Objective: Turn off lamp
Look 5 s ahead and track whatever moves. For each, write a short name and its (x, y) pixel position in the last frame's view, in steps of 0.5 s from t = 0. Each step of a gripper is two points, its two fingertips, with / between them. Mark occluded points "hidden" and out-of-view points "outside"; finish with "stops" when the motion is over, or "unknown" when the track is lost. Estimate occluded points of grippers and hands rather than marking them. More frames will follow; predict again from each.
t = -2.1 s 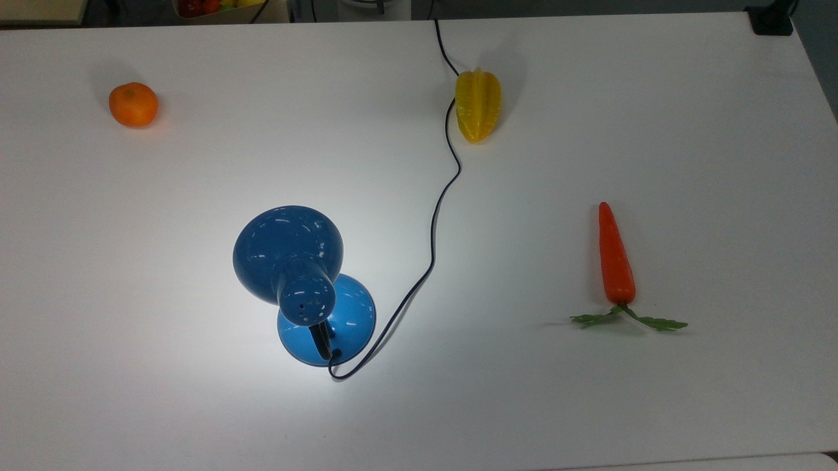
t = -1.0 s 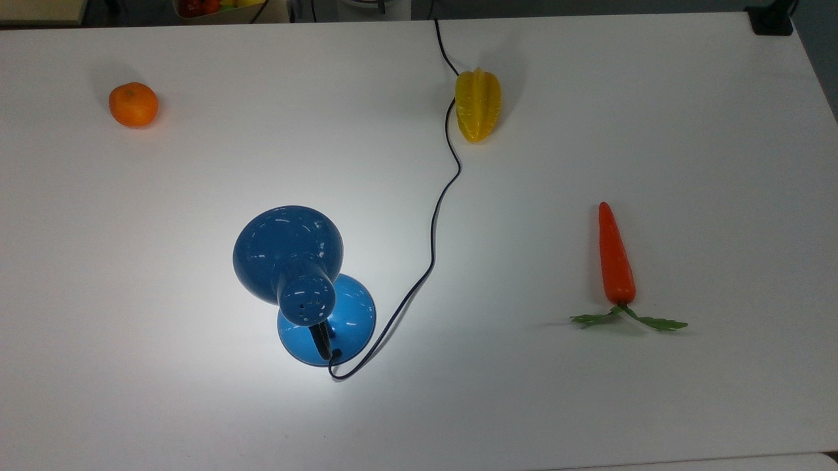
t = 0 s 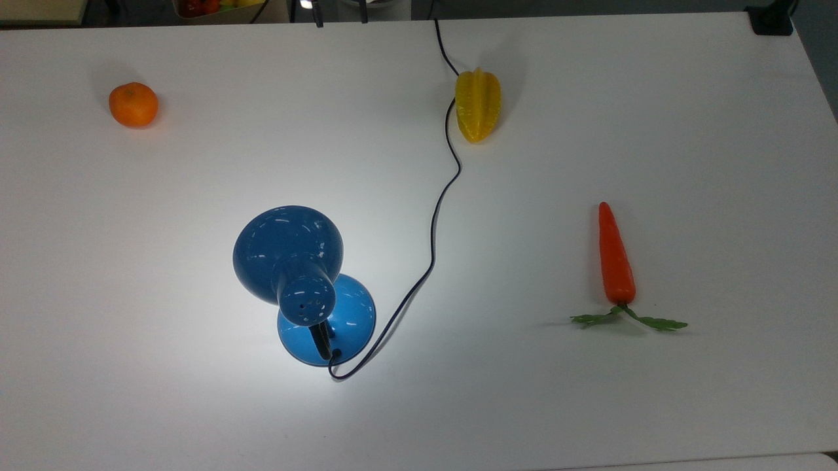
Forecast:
black robot gripper: (319, 26)/(364, 22) (340, 29)/(347, 28) (348, 40)/(353, 38) (351, 57)/(357, 56) (343, 95)/(349, 94) (331, 138)/(337, 138) (322, 183)/(328, 183) (315, 223)/(321, 223) (306, 255)/(313, 255) (303, 276)/(309, 276) (304, 282)/(310, 282)

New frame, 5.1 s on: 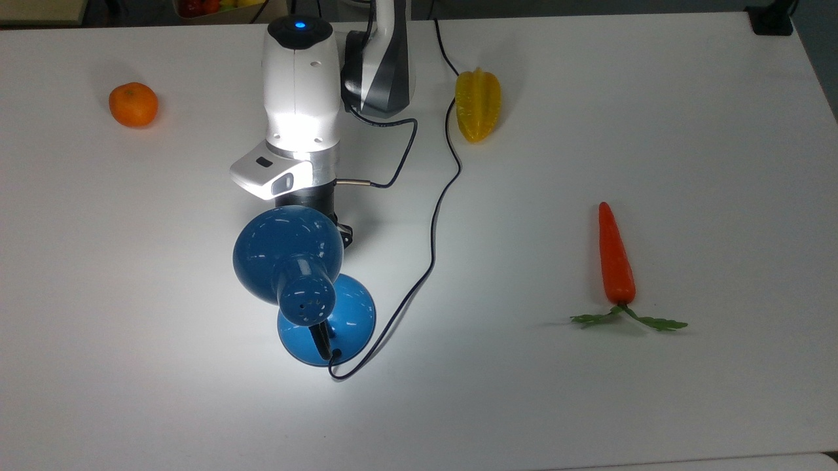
black robot gripper: (304, 283)/(310, 283) (304, 284)/(311, 284) (305, 285)/(312, 285) (306, 285)/(312, 285) (306, 285)/(313, 285) (307, 285)/(314, 285) (311, 283)/(317, 283) (316, 280)/(323, 280) (318, 281)/(325, 281) (318, 281)/(325, 281) (319, 255)/(327, 255)

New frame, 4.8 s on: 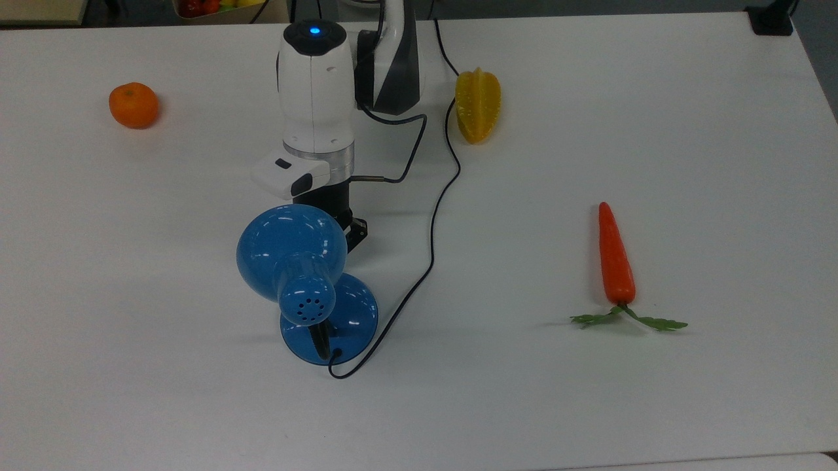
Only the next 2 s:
black robot gripper: (318, 281)/(325, 281) (321, 220)/(331, 220) (293, 113)/(352, 110) (283, 8)/(361, 14) outside

